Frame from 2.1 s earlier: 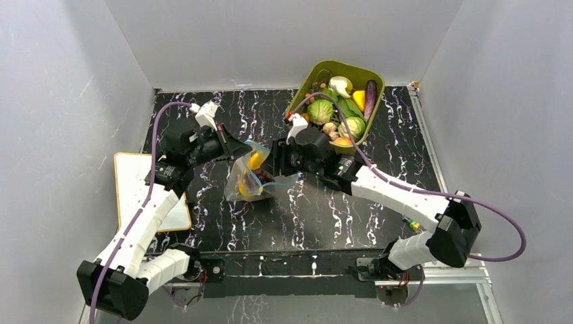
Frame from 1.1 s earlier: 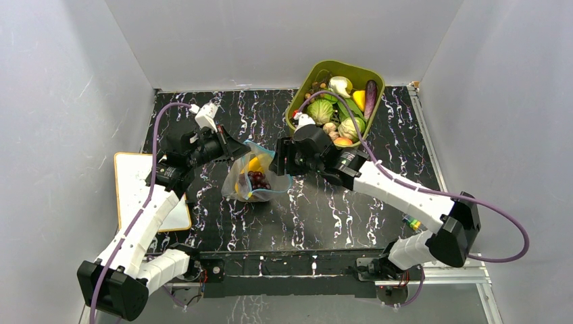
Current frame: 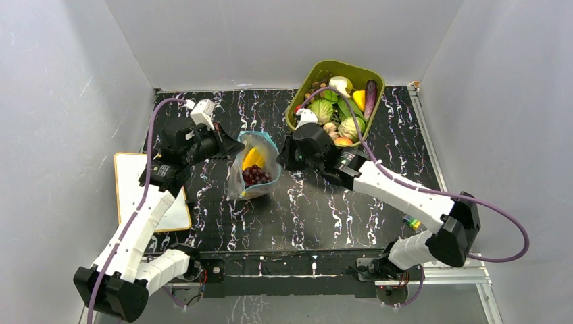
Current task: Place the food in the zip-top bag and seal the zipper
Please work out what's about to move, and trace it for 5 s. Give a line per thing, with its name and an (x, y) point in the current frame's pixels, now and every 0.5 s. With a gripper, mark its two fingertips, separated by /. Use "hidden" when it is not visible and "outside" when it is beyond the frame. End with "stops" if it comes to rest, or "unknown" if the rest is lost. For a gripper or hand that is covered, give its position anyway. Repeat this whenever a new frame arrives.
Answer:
clear zip-top bag with blue zipper: (254, 166) (255, 166) (251, 175) (246, 183) (244, 186) (244, 186) (244, 186) (244, 186) (245, 185) (247, 181) (254, 179)
pale green cabbage: (352, 129) (352, 129) (351, 130) (350, 130) (350, 131) (350, 131) (350, 132) (350, 132) (351, 129) (349, 123) (309, 147)
yellow banana: (251, 166) (252, 169) (243, 176) (234, 183) (230, 186) (230, 186) (230, 186) (230, 186) (230, 185) (231, 180) (243, 176)
dark red grapes: (256, 175) (256, 175) (254, 183) (251, 191) (250, 194) (250, 194) (250, 194) (250, 194) (250, 193) (250, 187) (254, 185)
robot's left gripper: (244, 146)/(244, 146) (239, 148)/(239, 148) (246, 159)/(246, 159) (246, 167)/(246, 167) (248, 168)/(248, 168) (247, 168)/(247, 168) (247, 167)/(247, 167) (246, 167)/(246, 167) (247, 167)/(247, 167) (251, 159)/(251, 159) (256, 151)/(256, 151)
robot's right gripper: (277, 159)/(277, 159) (271, 155)/(271, 155) (281, 140)/(293, 137) (315, 101)/(331, 101) (329, 106)/(349, 107) (339, 119)/(361, 119) (341, 124)/(360, 124) (345, 124)/(357, 124) (346, 118)/(359, 118) (342, 112)/(356, 113) (315, 123)/(329, 122)

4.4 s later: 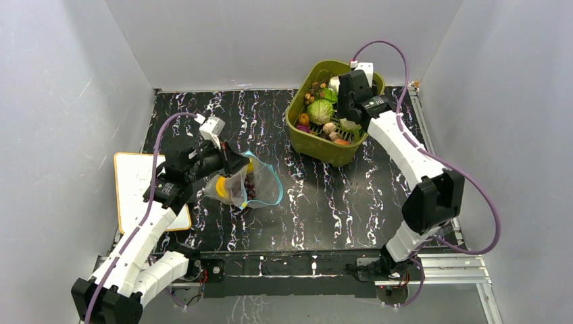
clear zip-top bag with blue zipper: (246, 182) (253, 180) (258, 178) (257, 179) (257, 178) (259, 177) (260, 174) (259, 180) (258, 180) (255, 176) (252, 175)
pale green cabbage: (353, 120) (313, 145) (280, 166) (270, 174) (266, 177) (264, 178) (261, 182) (259, 192) (258, 192) (252, 190) (249, 189)
yellow banana: (230, 181) (242, 177) (250, 174) (249, 177) (249, 178) (252, 175) (254, 172) (254, 175) (253, 175) (247, 171) (242, 169)
dark red grapes: (250, 187) (254, 186) (257, 186) (257, 190) (255, 189) hidden hidden hidden hidden hidden (257, 178)
robot's left gripper: (250, 159)/(250, 159) (255, 153)/(255, 153) (257, 150)/(257, 150) (257, 151)/(257, 151) (257, 152)/(257, 152) (257, 153)/(257, 153) (258, 152)/(258, 152) (257, 153)/(257, 153) (256, 153)/(256, 153) (248, 151)/(248, 151) (231, 152)/(231, 152)
robot's right gripper: (346, 111)/(360, 112) (324, 118)/(339, 118) (291, 154)/(302, 152) (274, 170)/(283, 166) (268, 177)/(277, 172) (267, 178)/(278, 173) (259, 176)/(269, 173) (256, 169)/(277, 162) (274, 182)/(286, 178) (269, 166)/(269, 166) (271, 154)/(271, 154)

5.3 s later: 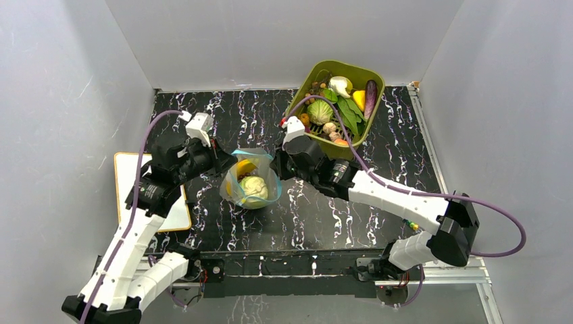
pale green cabbage: (253, 191) (260, 192) (265, 192) stops
long purple eggplant: (370, 99) (370, 99) (370, 99) (370, 99) (370, 99) (370, 99) (370, 99) (370, 99) hidden hidden (331, 114)
robot's left gripper: (237, 158)/(237, 158) (246, 160)/(246, 160) (248, 163)/(248, 163) stops
robot's right gripper: (271, 164)/(271, 164) (273, 160)/(286, 156) (301, 122)/(316, 120) (324, 108)/(341, 106) (349, 96)/(361, 95) (355, 87)/(367, 85) (365, 93)/(377, 91) (366, 91)/(374, 90) (362, 81)/(371, 80) (355, 79)/(365, 79) (318, 107)/(327, 106)

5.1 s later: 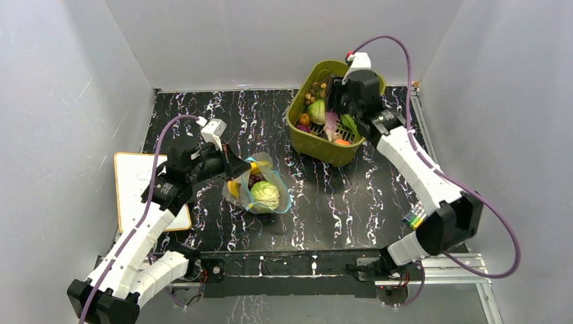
long purple eggplant: (331, 114) (308, 156) (290, 191) (274, 206) (266, 205) (272, 202) (278, 200) (278, 200) (278, 200) (278, 200) (276, 193)
robot's right gripper: (327, 97)/(336, 97) (302, 145)/(310, 142) (279, 181)/(286, 180) (264, 196)/(271, 195) (256, 192)/(264, 192) (255, 183)/(266, 183) (258, 184)/(274, 180) (286, 201)/(297, 194) (292, 214)/(300, 207) (291, 217)/(298, 211) (289, 200)/(289, 200)

